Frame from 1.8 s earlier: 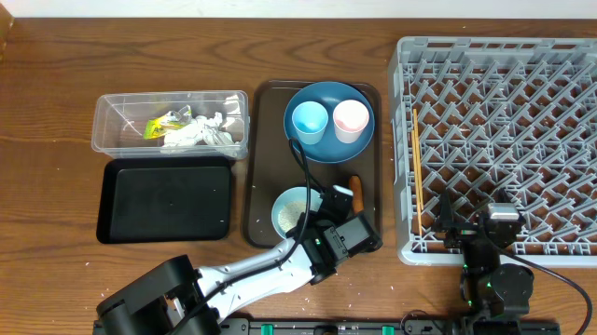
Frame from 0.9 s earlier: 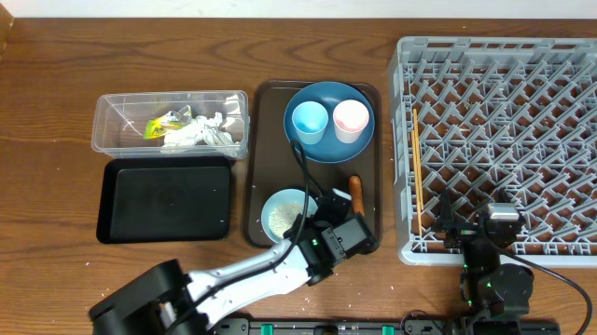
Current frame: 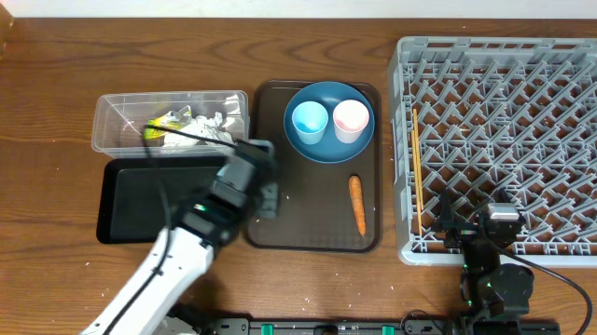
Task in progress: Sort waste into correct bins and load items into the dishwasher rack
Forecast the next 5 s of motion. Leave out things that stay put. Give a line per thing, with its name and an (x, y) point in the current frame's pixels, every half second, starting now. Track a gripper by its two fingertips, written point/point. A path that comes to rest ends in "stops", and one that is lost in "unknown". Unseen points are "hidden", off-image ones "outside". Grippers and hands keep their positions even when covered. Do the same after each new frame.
light blue bowl: (239, 189) (217, 187) (196, 184) (188, 179) (184, 182) (185, 186) (186, 190) (186, 192) (177, 183) (236, 177) hidden
left gripper: (255, 193)/(260, 195) (224, 183)/(229, 186) (194, 173)/(197, 177) (176, 167)/(179, 170) (170, 170)/(173, 174) (171, 173)/(175, 177) (172, 176)/(176, 180) (172, 177)/(176, 180) (167, 167)/(171, 170) (239, 162)/(242, 167) (305, 198)/(311, 201)

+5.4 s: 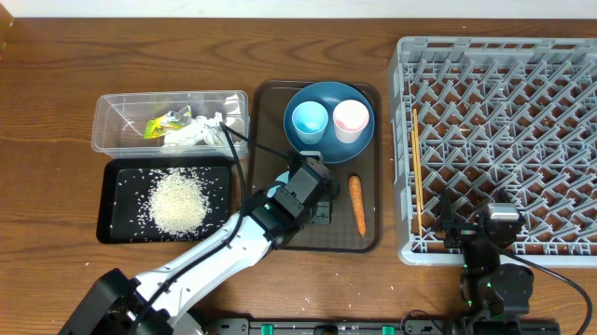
light blue bowl: (294, 196) (299, 198) (306, 199) (308, 200) (309, 200) (309, 200) (309, 200) (309, 200) (309, 199) (307, 198) (304, 198)
left gripper: (316, 200)/(322, 203) (322, 202)/(327, 204) (325, 202)/(338, 207) (338, 205)/(356, 212) (344, 207)/(364, 213) stops

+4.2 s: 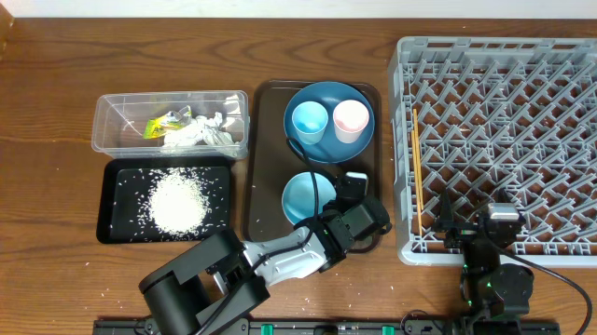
left gripper: (345, 206)/(368, 210) (347, 206)/(366, 210) (348, 206)/(365, 210) (350, 207)/(364, 209) (352, 206)/(363, 209) (352, 205)/(362, 207) (294, 183)/(304, 187) (215, 177)/(225, 180) (209, 179)/(224, 182) (204, 181)/(223, 185) (199, 182)/(222, 188)

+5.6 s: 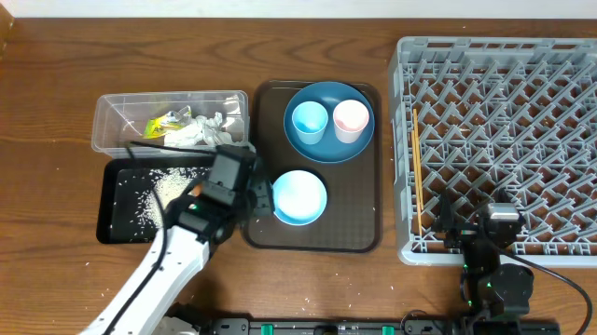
left gripper: (233, 183)/(256, 190) (248, 181)/(267, 187) (248, 170)/(265, 175) (252, 159)/(268, 164) (253, 155)/(270, 160) (256, 155)/(272, 160) (265, 154)/(281, 159) (273, 139)/(289, 144) (280, 128)/(297, 132) (287, 128)/(303, 133) (288, 129)/(304, 133)

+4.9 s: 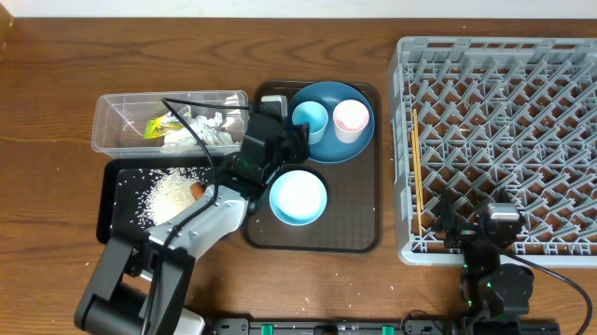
left gripper: (288, 128)/(304, 133) (288, 129)/(303, 134) (288, 130)/(303, 134) (287, 131)/(302, 135) (286, 131)/(301, 136) (288, 128)/(303, 133) (289, 129)/(303, 129) (292, 130)/(300, 127) (293, 131)/(298, 129) (289, 131)/(295, 128) (281, 127)/(286, 123)

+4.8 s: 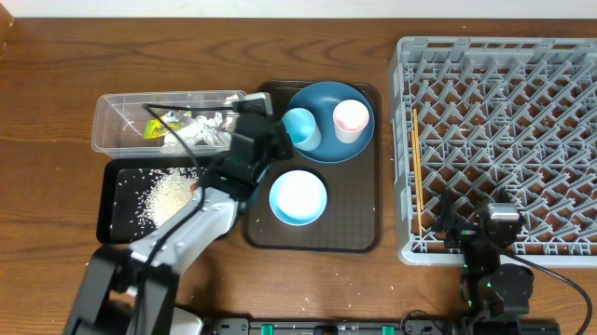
light blue cup: (301, 129) (305, 130) (310, 138) (313, 144) (314, 147) (317, 146) (320, 145) (324, 140) (333, 151) stops
left gripper: (281, 128)/(286, 125) (281, 125)/(285, 121) (286, 130)/(291, 126) (291, 135)/(296, 130) (293, 137)/(298, 132) (296, 136)/(300, 131) (298, 135)/(303, 129) (300, 132)/(305, 128) (310, 143)/(314, 138) (307, 148)/(315, 138) (305, 154)/(316, 139)
right gripper: (445, 191)/(503, 190) (445, 191)/(503, 190) (445, 191)/(503, 190) (451, 187)/(511, 188) (430, 191)/(484, 181) (403, 175)/(440, 163) (377, 159)/(396, 145) (353, 185)/(365, 161) (338, 185)/(360, 149) (337, 177)/(360, 145) (336, 169)/(360, 140)

